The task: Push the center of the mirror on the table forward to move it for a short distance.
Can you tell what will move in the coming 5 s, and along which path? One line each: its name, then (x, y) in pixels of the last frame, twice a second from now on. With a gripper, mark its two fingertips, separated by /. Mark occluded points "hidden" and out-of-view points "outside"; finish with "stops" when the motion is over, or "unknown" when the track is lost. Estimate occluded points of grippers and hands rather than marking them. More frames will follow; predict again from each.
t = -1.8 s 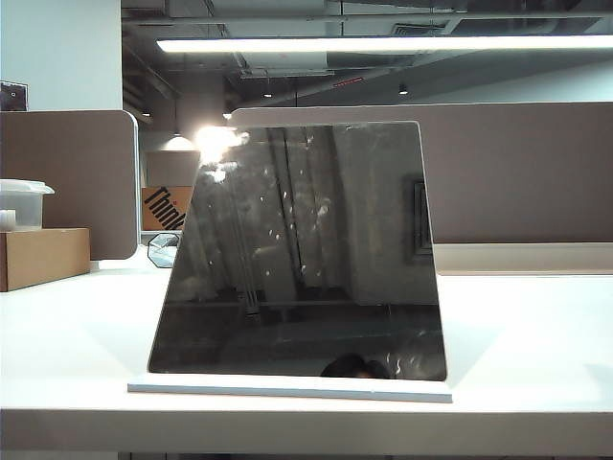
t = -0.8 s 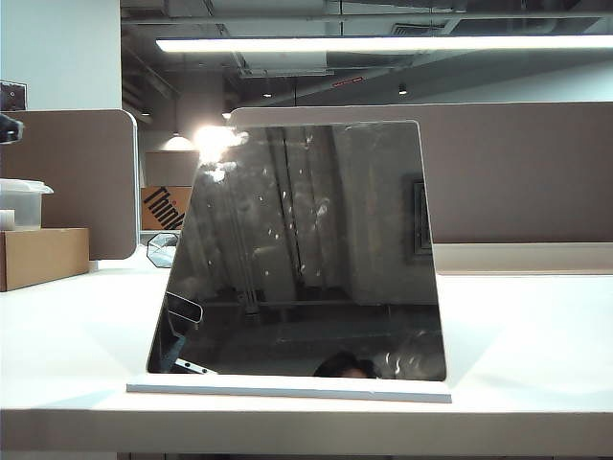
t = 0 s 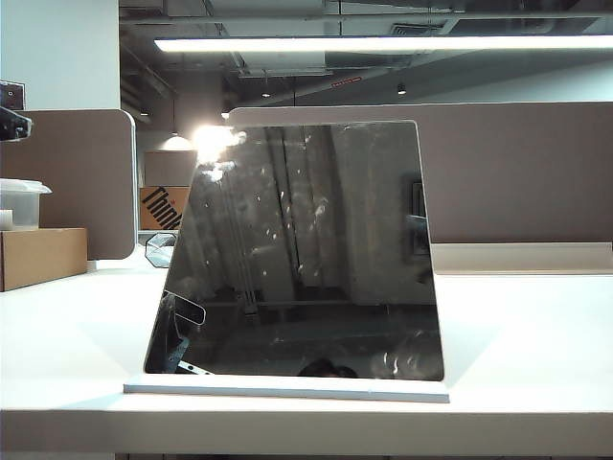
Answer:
rectangular standing mirror: (302, 261) (302, 261) (302, 261) (306, 258) (317, 252) (317, 247) (313, 242) (321, 239) (336, 236) (345, 232) (348, 230)
robot's right gripper: outside (305, 181)/(305, 181) (306, 202)/(306, 202) (308, 224)/(308, 224) (336, 228)/(336, 228) (327, 236)/(327, 236) (310, 227)/(310, 227) (319, 233)/(319, 233) (339, 238)/(339, 238) (349, 236)/(349, 236) (355, 231)/(355, 231)

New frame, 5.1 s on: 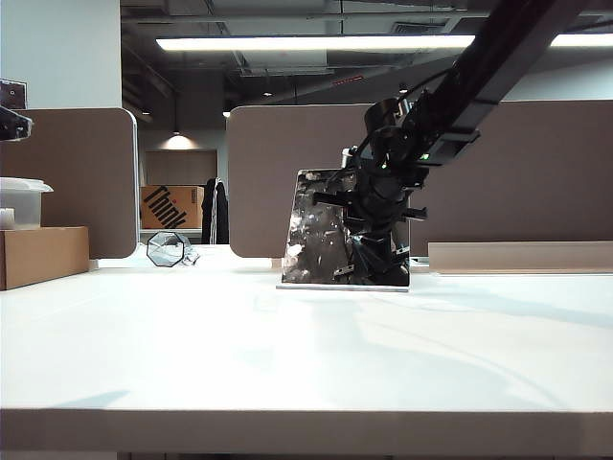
robot's left gripper: (24, 128)/(24, 128) (7, 133)/(7, 133) outside outside outside outside stops
robot's right gripper: (352, 231)/(352, 231) (360, 234)/(360, 234) (360, 227)/(360, 227) (348, 79)/(348, 79) outside outside outside outside outside outside outside

